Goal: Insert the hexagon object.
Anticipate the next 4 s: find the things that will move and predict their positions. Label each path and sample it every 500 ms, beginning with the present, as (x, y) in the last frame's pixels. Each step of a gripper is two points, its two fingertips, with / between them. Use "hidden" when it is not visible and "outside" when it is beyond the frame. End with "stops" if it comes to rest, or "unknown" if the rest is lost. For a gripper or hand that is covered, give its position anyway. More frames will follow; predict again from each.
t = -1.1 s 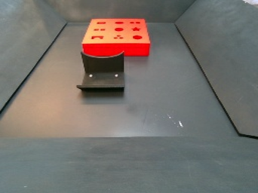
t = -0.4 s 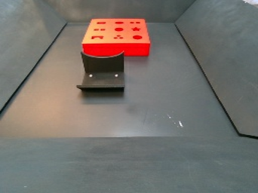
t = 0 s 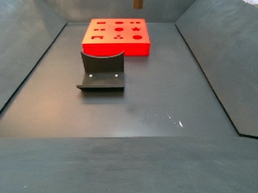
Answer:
brown hexagonal peg: (138, 4) (136, 7) (135, 12) (137, 15) (138, 18) (139, 21) (140, 23) (141, 27) (142, 31)
robot gripper: outside outside (129, 4)/(141, 4) (132, 9)/(144, 10) (133, 14)/(145, 15) (134, 17)/(146, 18) (134, 20)/(146, 21) (135, 26)/(147, 26) (137, 31)/(148, 32)

